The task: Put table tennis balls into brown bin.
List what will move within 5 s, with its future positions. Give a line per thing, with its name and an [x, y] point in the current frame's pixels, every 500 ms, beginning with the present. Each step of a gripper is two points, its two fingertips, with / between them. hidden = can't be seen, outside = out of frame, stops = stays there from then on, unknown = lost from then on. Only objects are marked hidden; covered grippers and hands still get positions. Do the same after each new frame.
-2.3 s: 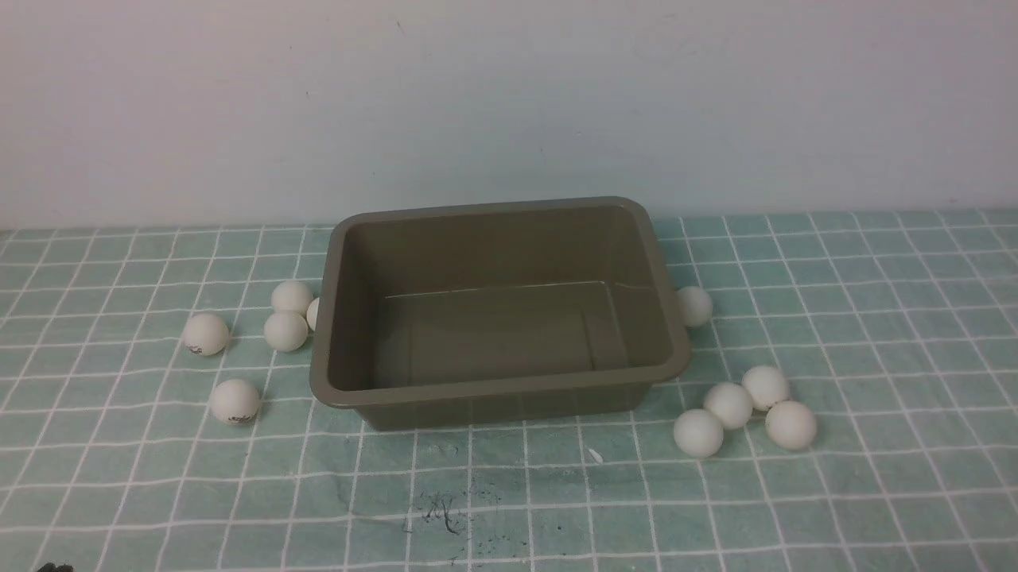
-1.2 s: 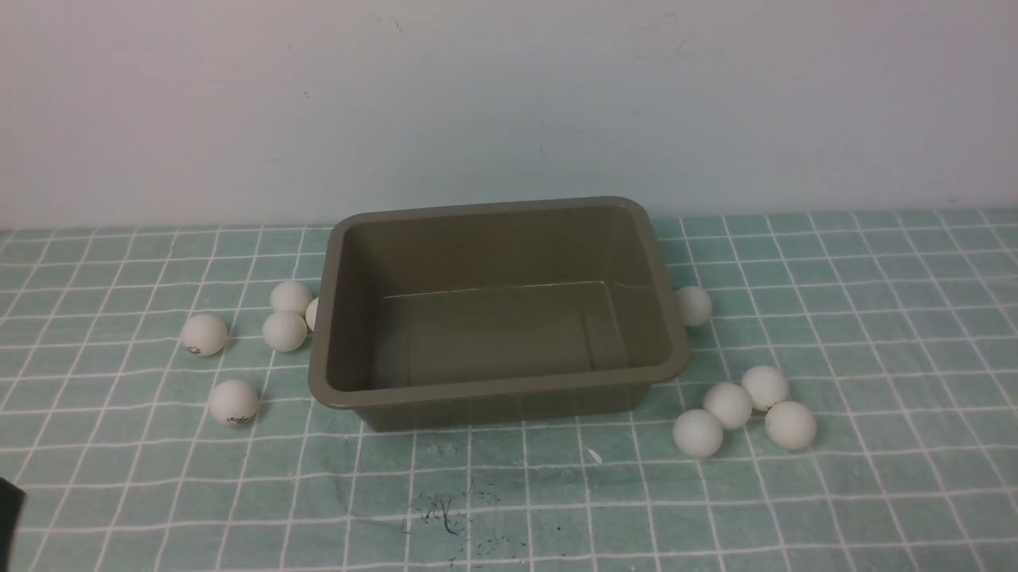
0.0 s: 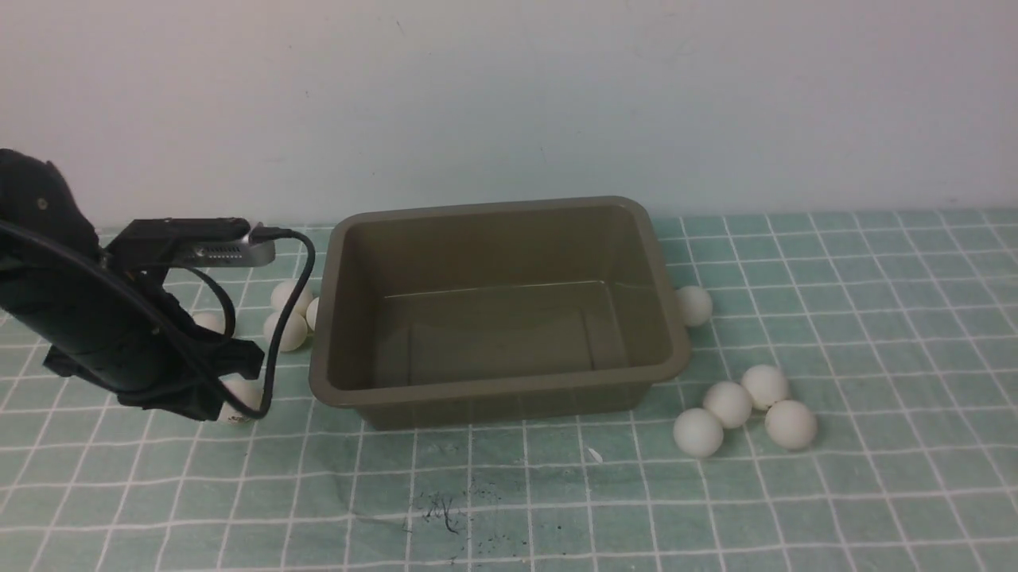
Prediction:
white table tennis ball: [235, 402] [231, 403] [252, 383] [361, 320] [422, 397] [452, 391] [461, 389] [452, 388] [455, 388] [449, 388] [442, 389]
white table tennis ball: [791, 424] [791, 424] [791, 424] [791, 424] hidden [619, 319] [579, 371] [535, 382] [505, 383] stops
white table tennis ball: [205, 334] hidden hidden [205, 334] [205, 334] [205, 334] [194, 274] [336, 306] [512, 320] [600, 302] [600, 296]
white table tennis ball: [765, 388] [765, 388] [765, 388] [765, 388] [765, 388] [765, 388] [765, 388] [769, 383] [753, 297] [600, 338] [550, 342]
white table tennis ball: [285, 331] [285, 331] [285, 331] [285, 331] [285, 331] [285, 331] [285, 331] [285, 331] [285, 331] [285, 331] [256, 311]
white table tennis ball: [698, 432] [698, 432] [698, 432] [698, 432] [698, 432] [698, 432] [698, 432] [684, 447] [664, 444] [657, 427] [657, 429]
robot's left gripper: [215, 409]/[215, 409] [208, 349]/[244, 353] [211, 388]/[250, 393] [373, 313]/[410, 324] [172, 227]/[178, 228] [182, 301]/[223, 302] [194, 303]/[229, 303] [338, 239]/[372, 248] [232, 195]/[234, 195] [246, 300]/[292, 299] [241, 310]/[275, 313]
robot's right gripper: outside outside [962, 411]/[987, 413] [786, 400]/[851, 393] [789, 445]/[830, 439] [645, 300]/[687, 289] [846, 300]/[893, 292] [754, 377]/[811, 379] [753, 326]/[793, 328] [608, 216]/[669, 205] [744, 194]/[805, 191]

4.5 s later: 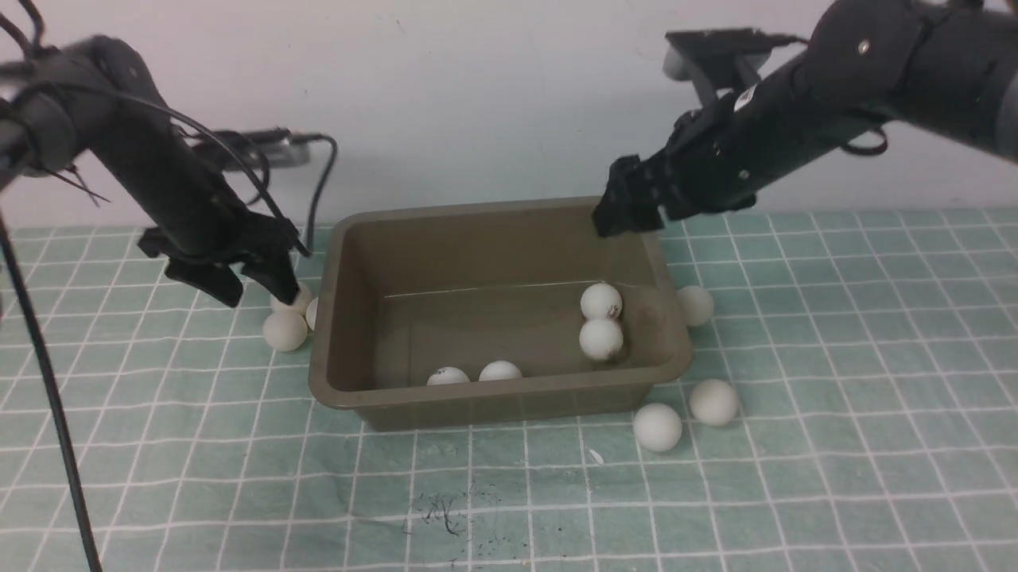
white table tennis ball: [449, 388] [442, 389] [442, 389] [443, 389] [430, 391] [404, 397] [402, 393] [404, 394] [414, 394] [423, 394] [432, 394]
white table tennis ball: [499, 383] [499, 383] [499, 383] [496, 383] [488, 387] [472, 387] [454, 390] [449, 389] [460, 386] [468, 385] [476, 383]
white table tennis ball: [600, 302] [600, 296] [601, 307] [601, 325] [589, 354] [578, 379] [574, 385] [551, 385] [531, 386] stops
white table tennis ball: [600, 338] [550, 342] [499, 346] [502, 345] [496, 335] [476, 307] [466, 294] [473, 292] [491, 294] [502, 294] [512, 294]
white table tennis ball: [285, 331] [256, 311] [387, 248] [429, 313] [452, 351] [446, 348] [459, 354] [476, 357] [496, 357] stops
white table tennis ball: [692, 307] [692, 307] [692, 307] [647, 281] [609, 283] [597, 306] [593, 312] [590, 313] [574, 289] [569, 290] [564, 291]
white table tennis ball: [291, 300] [291, 300] [291, 300] [291, 300] [284, 298] [291, 207] [391, 257] [432, 291] [452, 294] [461, 294] [471, 294]
white table tennis ball: [713, 402] [713, 402] [713, 402] [713, 402] [713, 402] [713, 402] [721, 400] [670, 376] [612, 373] [615, 344] [618, 314]
white table tennis ball: [326, 315] [326, 315] [326, 315] [326, 315] [326, 315] hidden hidden hidden [326, 315] [325, 299] [325, 283]
robot's left gripper: [246, 300]/[292, 299] [241, 310]/[275, 313] [376, 246]/[412, 254] [255, 188]/[256, 188] [257, 292]/[305, 292] [257, 213]/[292, 213] [384, 231]/[428, 243] [231, 196]/[234, 196] [284, 320]/[336, 321] [274, 258]/[274, 258] [274, 219]/[286, 221]
robot's right gripper: [608, 216]/[669, 205] [744, 194]/[805, 191] [678, 294]/[727, 298] [719, 240]/[754, 247] [629, 238]/[689, 229] [763, 353]/[814, 343] [692, 409]/[742, 404] [701, 272]/[741, 270] [647, 234]/[701, 225] [767, 372]/[769, 371] [677, 415]/[722, 407]

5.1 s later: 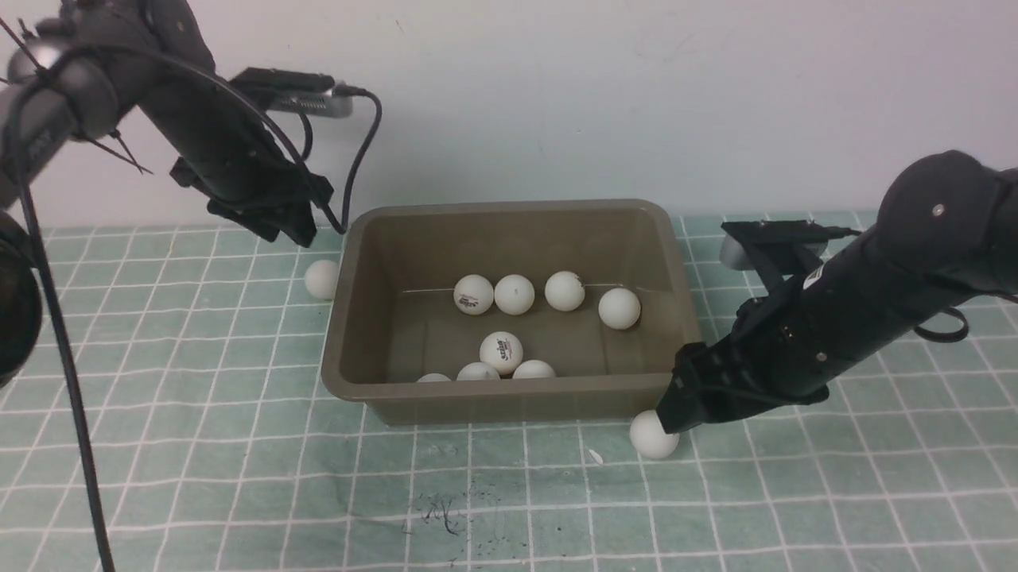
white table tennis ball: [534, 381] [534, 381] [534, 381] [534, 381] [535, 382] [537, 386] [544, 387] [556, 386] [566, 385] stops
white table tennis ball: [514, 294] [521, 293] [527, 293] [533, 292] stops
white table tennis ball: [619, 308] [618, 317] [618, 326] [620, 337] [617, 331] [616, 318] [620, 301] [620, 298] [622, 309] [621, 327] [621, 338]
white table tennis ball: [324, 280] [362, 296] [399, 311] [434, 332] [462, 354] stops
white table tennis ball: [654, 434] hidden hidden hidden [667, 360] [571, 341] [562, 323] [550, 322] stops
robot's left gripper: [285, 234]/[314, 240] [285, 302]/[317, 307] [309, 201]/[344, 206] [368, 219]/[403, 224] [165, 83]/[165, 83] [171, 257]/[171, 257] [172, 234]/[172, 234] [142, 295]/[142, 295] [51, 458]/[51, 458] [40, 504]/[40, 504] [31, 570]/[31, 570]
robot's right gripper: [670, 414]/[727, 405] [670, 428]/[731, 417] [697, 432]/[750, 421] [655, 434]/[696, 423] [657, 313]/[696, 302] [686, 137]/[717, 129] outside outside stops

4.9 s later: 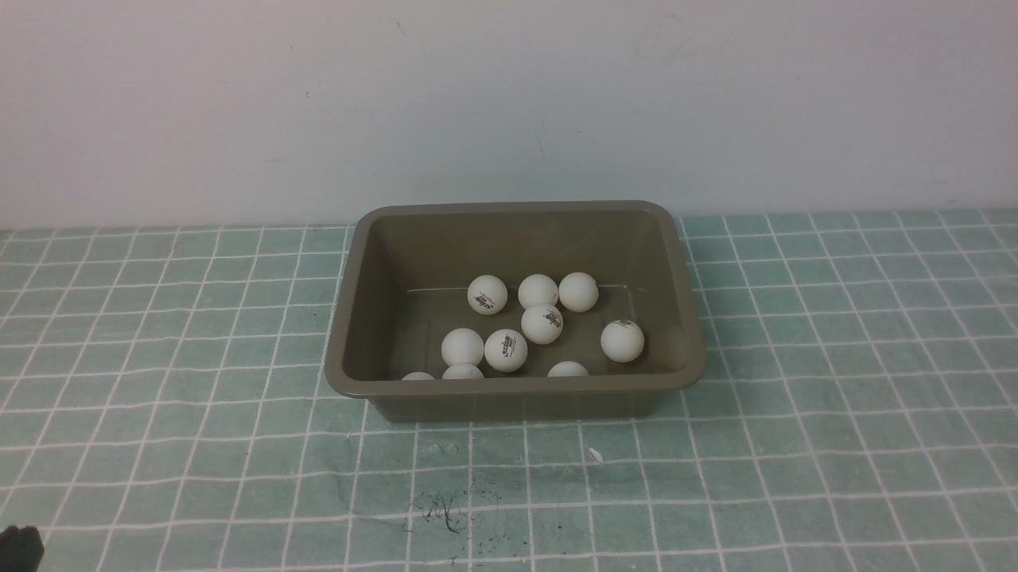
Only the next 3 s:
white table tennis ball: [622, 340] [616, 328] stops
robot's left gripper: [13, 542]/[13, 542] outside stops

